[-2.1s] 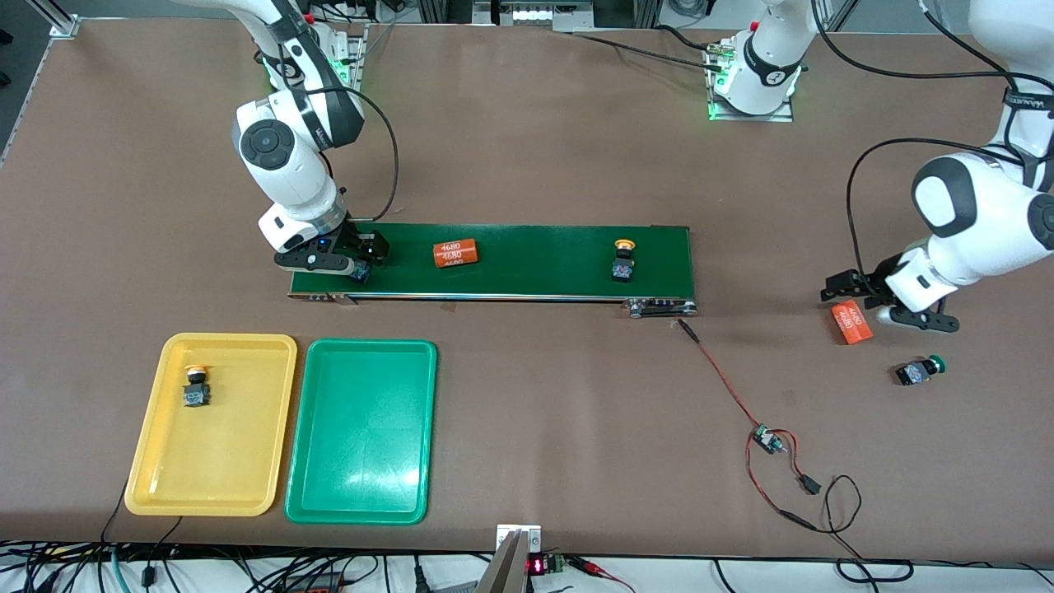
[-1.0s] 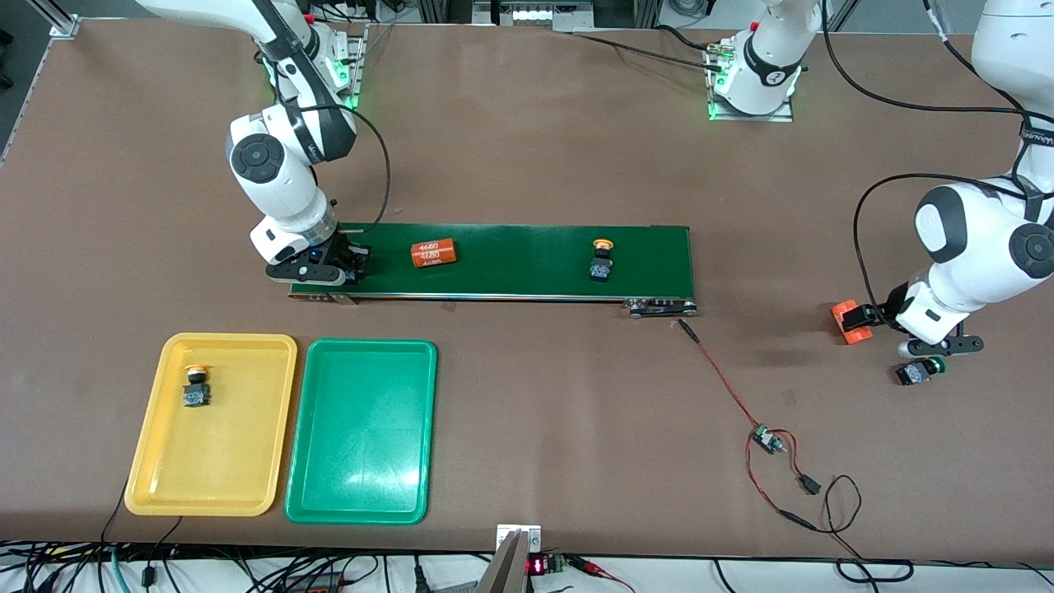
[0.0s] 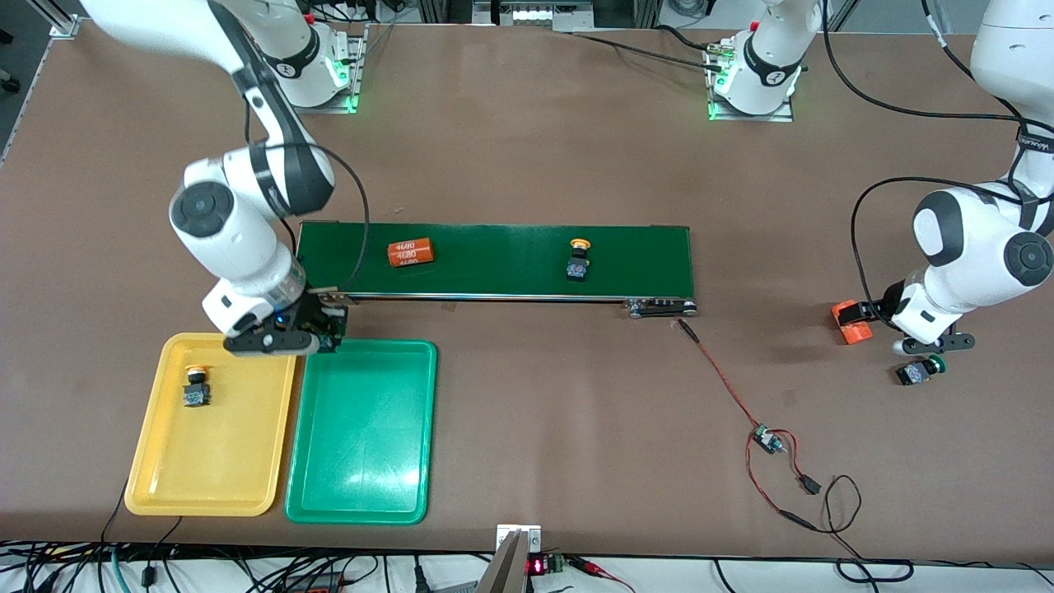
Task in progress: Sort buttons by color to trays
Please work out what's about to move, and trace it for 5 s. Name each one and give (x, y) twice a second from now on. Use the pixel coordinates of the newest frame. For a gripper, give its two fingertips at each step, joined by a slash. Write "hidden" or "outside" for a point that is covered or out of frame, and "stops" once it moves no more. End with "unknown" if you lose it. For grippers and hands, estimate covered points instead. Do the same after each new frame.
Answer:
green push button: (331, 328) (348, 363) (361, 376) stops
orange cylinder: (410, 252) (401, 252) (392, 252) (383, 252) (374, 252) (363, 251) (352, 251) (342, 250) (332, 250) (322, 249) (312, 249)
yellow push button: (578, 260) (569, 259) (560, 259) (550, 259) (540, 259) (530, 259) (520, 259) (510, 259) (500, 259) (489, 259) (478, 259)
orange cylinder: (851, 321) (851, 321) (849, 323) (838, 313) (826, 301) (793, 287) (760, 272) (730, 250) (679, 243) (662, 247) (656, 249)
robot's left gripper: (841, 322)/(882, 317) (832, 321)/(872, 317) (830, 323)/(860, 320) (838, 321)/(860, 320) (813, 292)/(837, 301) (765, 268)/(785, 284) (764, 257)/(775, 280) (736, 243)/(741, 268) (678, 231)/(678, 255) (670, 240)/(669, 262) (664, 239)/(662, 261)
robot's right gripper: (314, 342)/(336, 341) (332, 376)/(352, 375) (332, 379)/(361, 377) (326, 379)/(370, 375) (309, 355)/(358, 351) (288, 316)/(340, 313) (263, 278)/(319, 276) (253, 248)/(308, 248) (271, 239)/(322, 245) (300, 230)/(351, 233) (305, 230)/(355, 234)

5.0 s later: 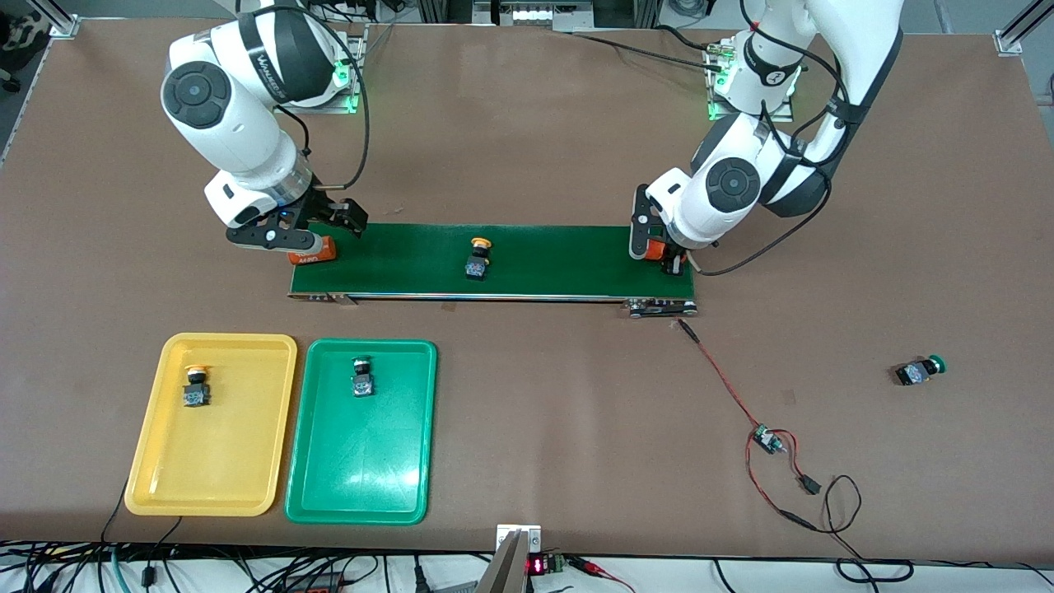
orange cylinder: (311, 249) (300, 249) (288, 246) (252, 281) (250, 283) (250, 283) (250, 283) (250, 283) (250, 283) hidden (250, 283)
yellow push button: (478, 259) (468, 259) (458, 259) (447, 259) (436, 259) (427, 259) (422, 259) (413, 261) (395, 271) (309, 298) (245, 329)
orange cylinder: (655, 249) (648, 247) (642, 249) (636, 250) (624, 250) (615, 250) (604, 250) (593, 250) (582, 249) (571, 249) (561, 249)
robot's left gripper: (663, 238)/(662, 261) (654, 238)/(652, 260) (650, 236)/(646, 267) (686, 248)/(688, 292) (807, 278)/(830, 321) (861, 305)/(892, 343) (909, 340)/(944, 378) (907, 356)/(939, 395) (912, 350)/(940, 390) (899, 349)/(925, 388) (904, 353)/(929, 391)
robot's right gripper: (307, 229)/(356, 234) (335, 237)/(384, 245) (363, 247)/(410, 251) (381, 254)/(427, 257) (389, 259)/(434, 262) (392, 263)/(436, 266) (390, 264)/(434, 267) (392, 272)/(418, 273) (379, 281)/(399, 283) (296, 313)/(319, 313) (228, 346)/(250, 344)

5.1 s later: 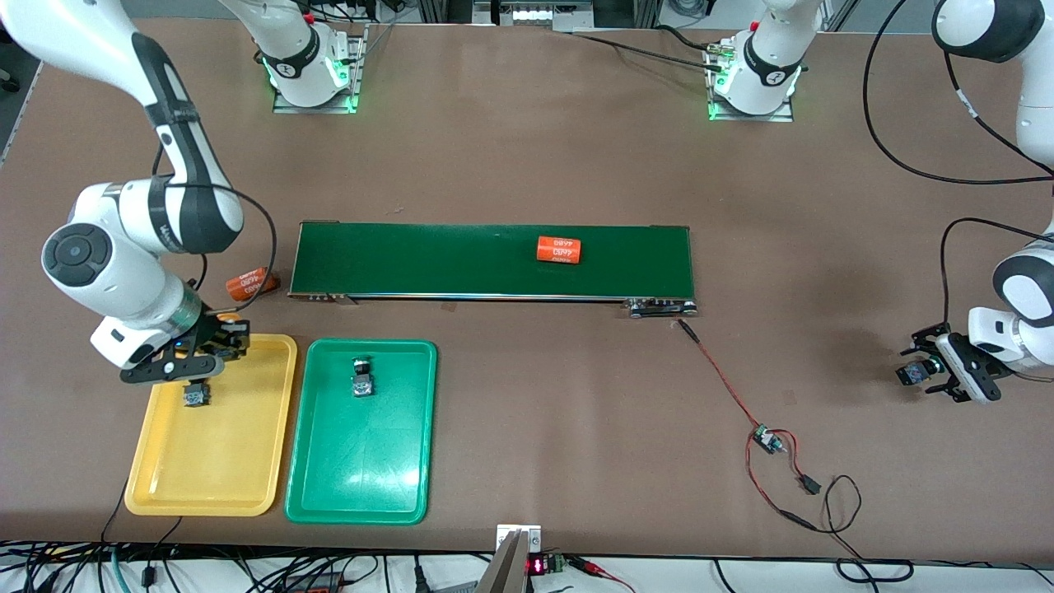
yellow push button: (232, 336) (236, 357) (239, 375) stops
orange cylinder: (558, 249) (549, 249) (540, 249) (531, 249) (522, 249) (512, 249) (503, 249) (494, 249) (485, 249) (476, 249) (467, 249)
green push button: (921, 371) (925, 366) (921, 355) (868, 315) (801, 296) (715, 274) (675, 261) (661, 257) (657, 258) (652, 259) (648, 262)
robot's left gripper: (905, 354)/(928, 390) (907, 366)/(918, 383) (914, 350)/(929, 367) (856, 308)/(873, 323) (786, 292)/(804, 303) (699, 279)/(717, 288) (662, 269)/(681, 275) (651, 260)/(669, 264) (649, 262)/(667, 267) (645, 265)/(672, 273) (655, 250)/(702, 263)
robot's right gripper: (219, 354)/(242, 351) (215, 384)/(237, 381) (225, 390)/(246, 387) (215, 391)/(252, 386) (205, 373)/(254, 367) (197, 333)/(251, 328) (207, 296)/(263, 299) (160, 265)/(220, 269) (143, 234)/(204, 239) (154, 217)/(216, 220) (154, 213)/(215, 217)

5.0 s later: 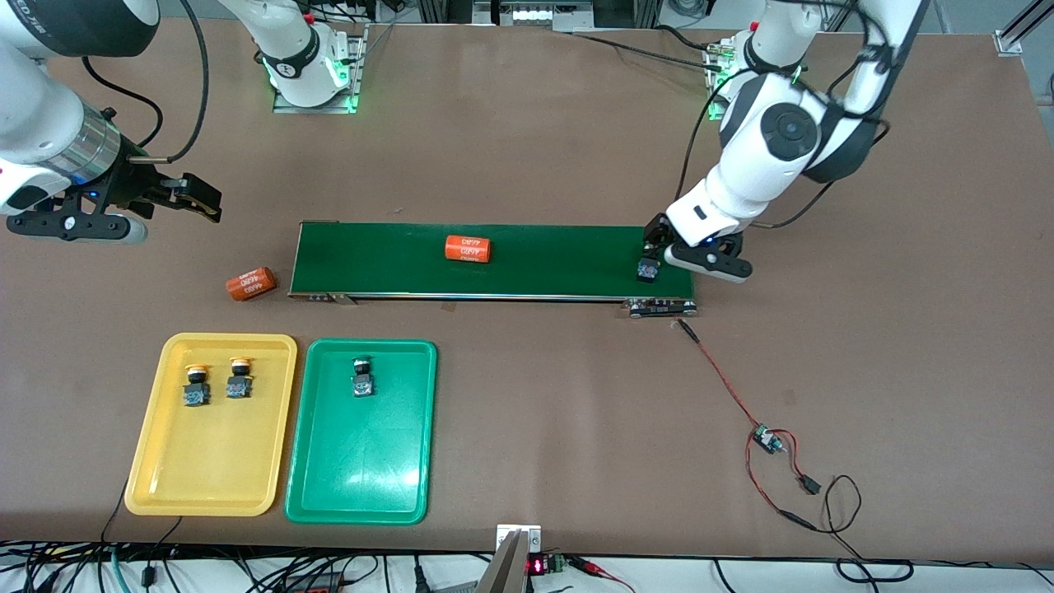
orange cylinder: (468, 249) (459, 249) (448, 247) (437, 247) (428, 247) (419, 247) (408, 247) (397, 247) (388, 247) (377, 247) (367, 247)
green push button: (649, 262) (640, 260) (629, 260) (618, 260) (609, 260) (600, 260) (589, 260) (580, 260) (569, 260) (558, 260) (548, 260)
robot's left gripper: (652, 252)/(699, 266) (735, 260)/(789, 266) (856, 261)/(916, 258) (889, 260)/(952, 258) (902, 255)/(965, 251) (905, 254)/(970, 252) (917, 244)/(983, 241) (915, 239)/(980, 238) (915, 235)/(981, 234) (910, 228)/(979, 228) (912, 227)/(981, 227)

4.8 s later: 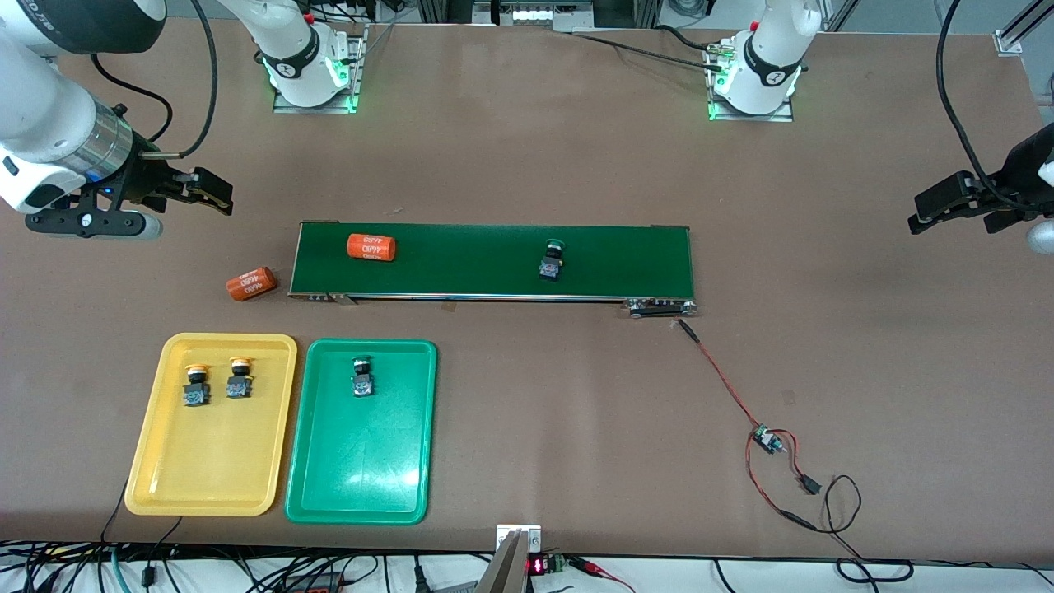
orange cylinder: (371, 247) (361, 246) (352, 245) (343, 245) (334, 245) hidden hidden hidden (285, 246) (255, 250) (251, 250)
green push button: (552, 260) (541, 260) (531, 260) (521, 259) (512, 259) (502, 259) (492, 259) (483, 259) (473, 259) (463, 259) (455, 259)
robot's left gripper: (913, 227)/(983, 226) (909, 228)/(978, 228) (915, 229)/(984, 228) (918, 228)/(987, 228) (915, 225)/(986, 230) (917, 225)/(988, 230) (915, 222)/(986, 226) (907, 229)/(976, 233) (899, 218)/(966, 221) (883, 204)/(946, 205) (886, 197)/(951, 197)
robot's right gripper: (166, 208)/(227, 210) (175, 215)/(235, 216) (203, 232)/(259, 232) (248, 240)/(302, 243) (312, 247)/(363, 253) (347, 268)/(397, 272) (356, 265)/(403, 268) (352, 241)/(399, 246) (375, 236)/(421, 239) (390, 237)/(436, 238) (390, 240)/(435, 242)

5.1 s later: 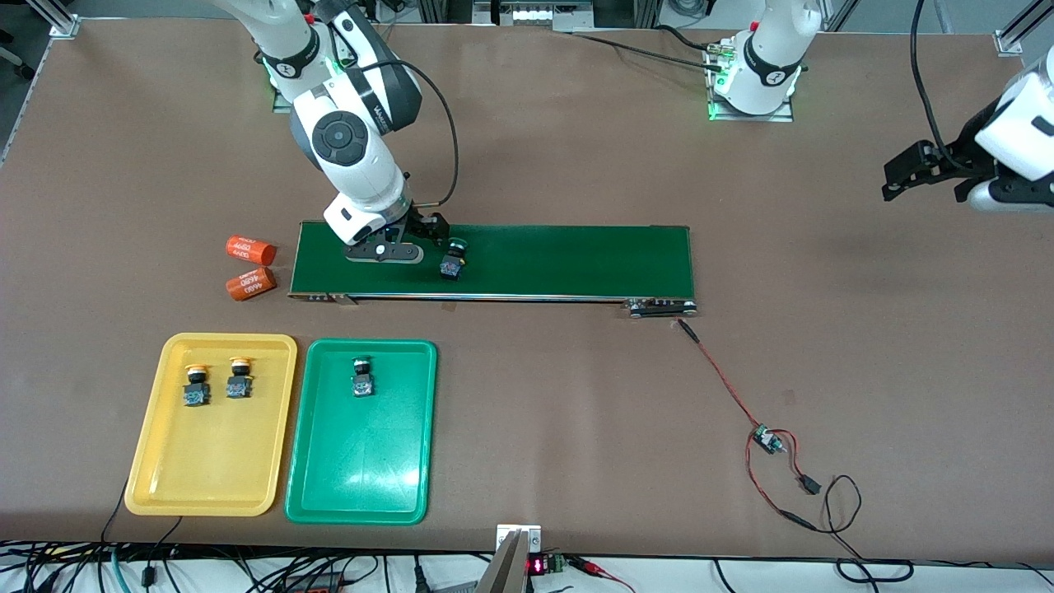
green push button: (453, 259) (444, 259) (435, 259) (427, 259) (423, 257) (420, 257) (388, 271) (334, 304) (308, 337) (316, 352) (324, 368)
robot's left gripper: (886, 194)/(953, 196) (894, 187)/(963, 190) (907, 188)/(976, 188) (903, 187)/(972, 188) stops
robot's right gripper: (390, 241)/(435, 243) (389, 246)/(434, 248) (390, 249)/(435, 251) (389, 257)/(433, 260) (391, 261)/(434, 264) (398, 267)/(421, 269) (368, 282)/(389, 284) (302, 313)/(325, 314) (285, 361)/(307, 360) (297, 386)/(318, 385) (308, 394)/(328, 392)

